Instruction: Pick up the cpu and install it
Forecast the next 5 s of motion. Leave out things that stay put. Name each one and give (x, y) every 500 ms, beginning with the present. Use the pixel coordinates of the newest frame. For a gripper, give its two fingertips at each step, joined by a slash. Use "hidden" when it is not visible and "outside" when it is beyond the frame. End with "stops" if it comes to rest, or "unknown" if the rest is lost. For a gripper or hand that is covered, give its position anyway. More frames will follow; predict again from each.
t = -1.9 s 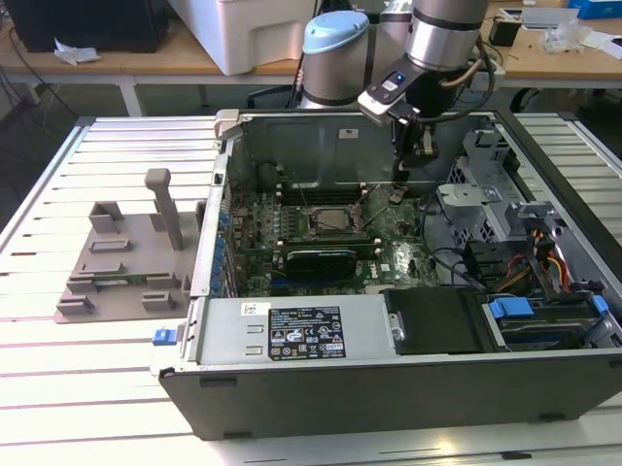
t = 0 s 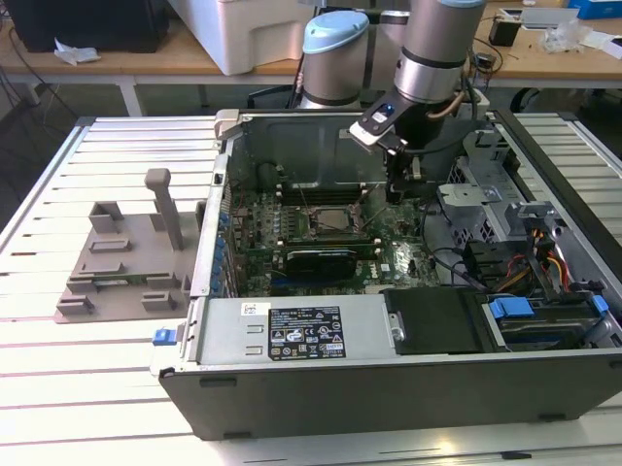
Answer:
metal CPU socket retention plate: (370, 205) (367, 203) (364, 202) (361, 201) (357, 201) (354, 200) (351, 200) (346, 201) (343, 202) (339, 205) (335, 209)
robot gripper: (393, 199)/(394, 202) (386, 199)/(387, 202) (381, 199)/(382, 202) (375, 199)/(376, 202) (369, 199)/(370, 202) (363, 199)/(364, 202) (357, 199)/(358, 202) (347, 199)/(348, 202) (340, 199)/(341, 202) (331, 200)/(332, 203) (320, 202)/(321, 205)

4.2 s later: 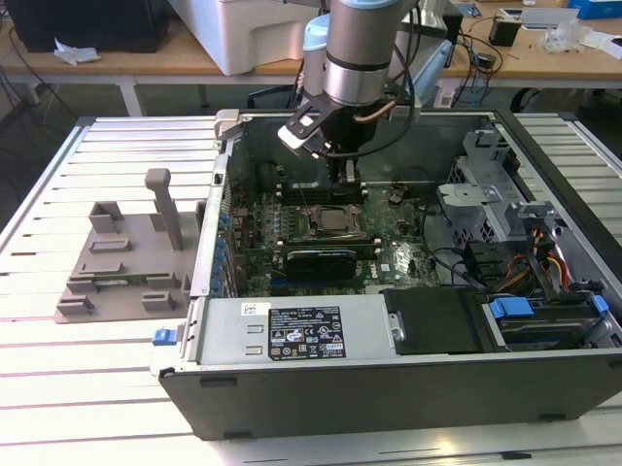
metal CPU socket retention plate: (341, 203) (338, 206) (335, 211) (333, 216) stops
robot gripper: (337, 199)/(338, 202) (327, 200)/(328, 203) (318, 205)/(319, 208) (316, 213)/(317, 216) (315, 218)/(316, 221) (319, 219)/(320, 221) (325, 216)/(326, 219) (332, 211)/(333, 214) (336, 204)/(337, 207) (338, 196)/(339, 199) (340, 188)/(341, 191)

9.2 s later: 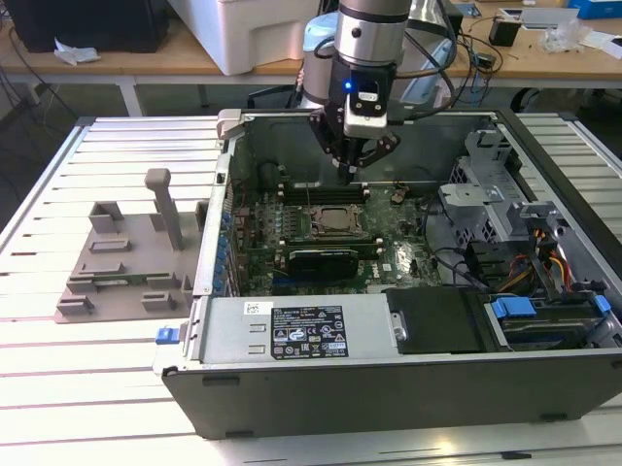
robot gripper: (344, 183)/(347, 183) (344, 183)/(347, 183) (345, 183)/(348, 183) (345, 183)/(348, 182) (345, 183)/(348, 182) (345, 182)/(348, 181) (344, 181)/(347, 180) (344, 181)/(347, 180) (341, 181)/(344, 180) (320, 178)/(323, 177) (307, 177)/(310, 176)

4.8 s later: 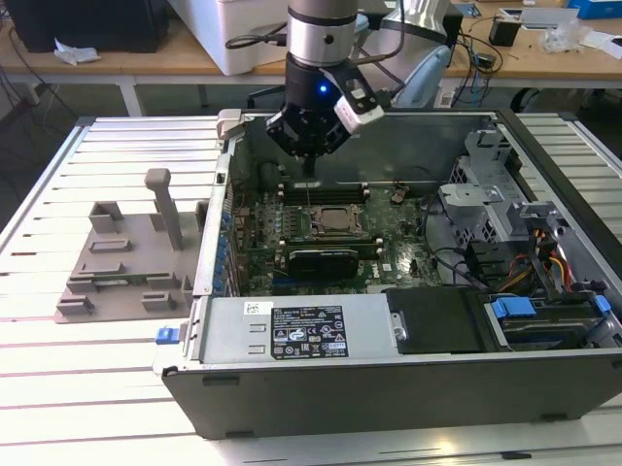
thin metal socket locking lever: (308, 192) (309, 192) (309, 192) (310, 192) (312, 193) (319, 194) (326, 196) (329, 197) stops
robot gripper: (307, 177)/(310, 176) (306, 177)/(309, 176) (306, 178)/(308, 177) (305, 178)/(308, 177) (305, 180)/(308, 179) (310, 184)/(313, 183) (316, 189)/(319, 188) (318, 194)/(321, 193) (318, 198)/(321, 197) (321, 199)/(324, 198) (325, 200)/(328, 199)

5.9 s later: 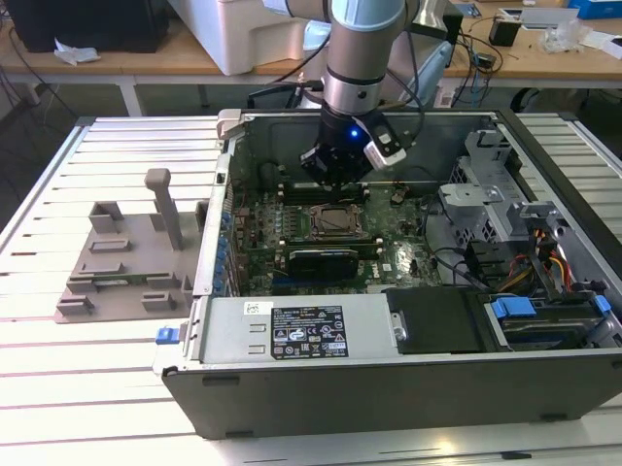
robot gripper: (333, 204)/(336, 203) (335, 205)/(338, 204) (337, 207)/(340, 206) (339, 208)/(342, 207) (341, 209)/(344, 208) (342, 205)/(345, 204) (343, 210)/(346, 209) (345, 220)/(348, 219) (346, 222)/(349, 221) (348, 211)/(351, 210) (350, 196)/(353, 195)

